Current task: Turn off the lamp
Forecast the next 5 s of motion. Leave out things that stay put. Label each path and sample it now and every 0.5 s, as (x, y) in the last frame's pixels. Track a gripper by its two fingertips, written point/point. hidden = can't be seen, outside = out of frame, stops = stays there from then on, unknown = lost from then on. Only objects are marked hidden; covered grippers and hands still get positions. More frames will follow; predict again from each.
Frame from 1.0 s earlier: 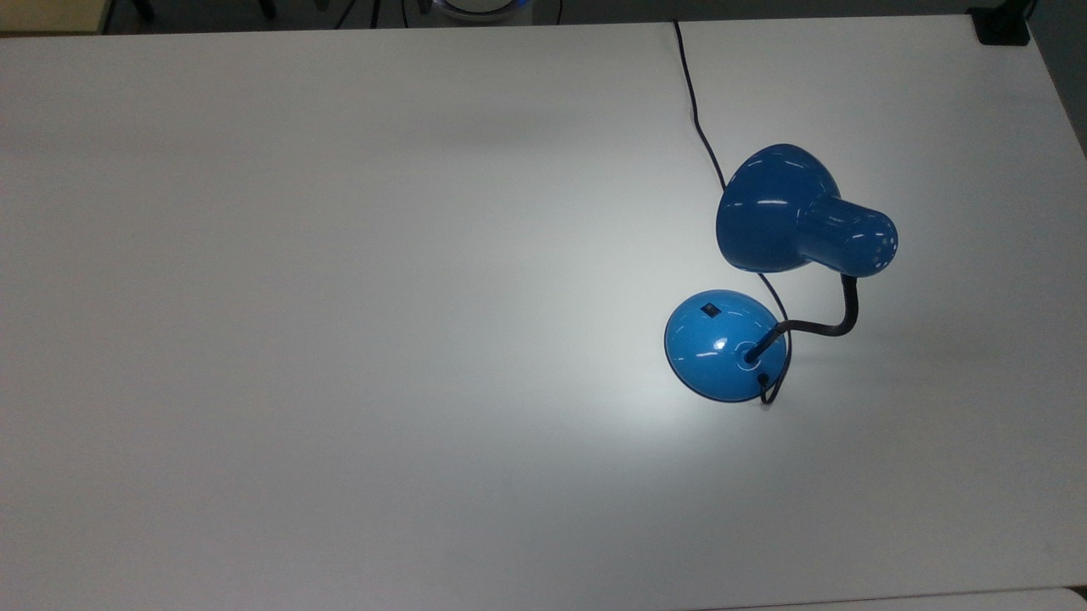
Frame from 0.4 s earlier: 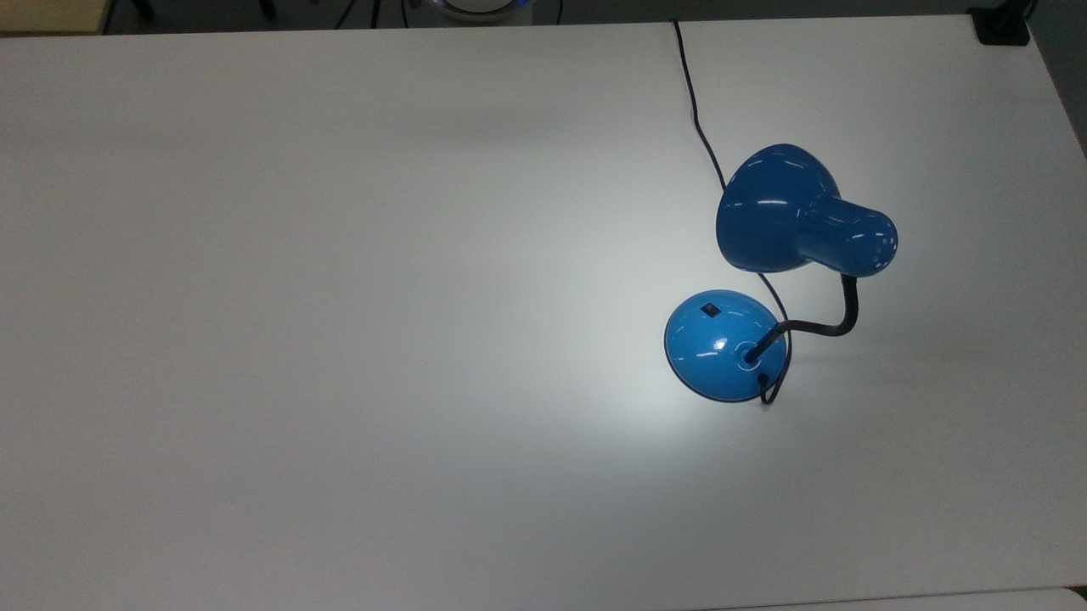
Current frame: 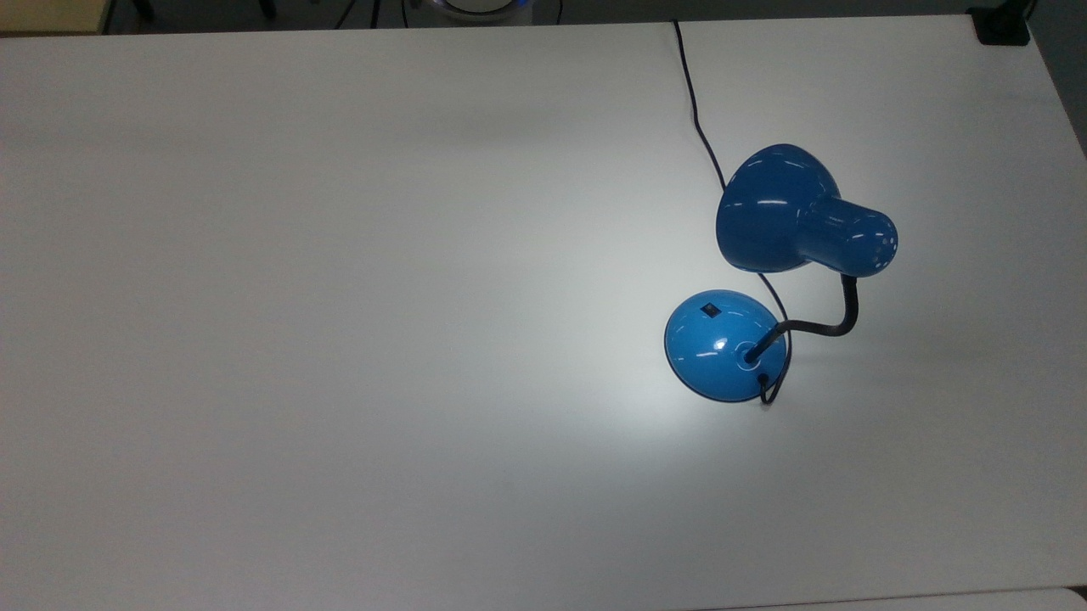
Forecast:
gripper: outside/(417, 2) outside outside (382, 2)/(383, 2) (443, 30)/(444, 30) (523, 54)/(524, 53) (599, 149)/(600, 149) (628, 233)/(629, 232) (654, 267)/(655, 266) (684, 297)/(684, 297) (702, 310)/(703, 310)

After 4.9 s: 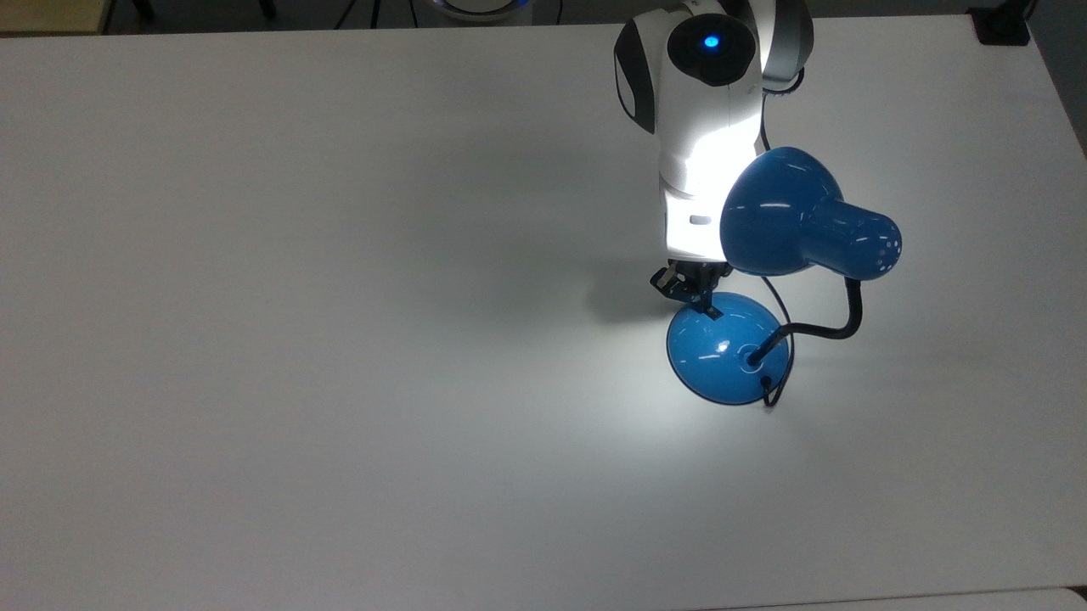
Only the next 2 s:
gripper: (700, 308)/(701, 308) (705, 315)/(706, 315) (707, 314)/(707, 314) (665, 224)/(665, 223) (467, 83)/(474, 82)

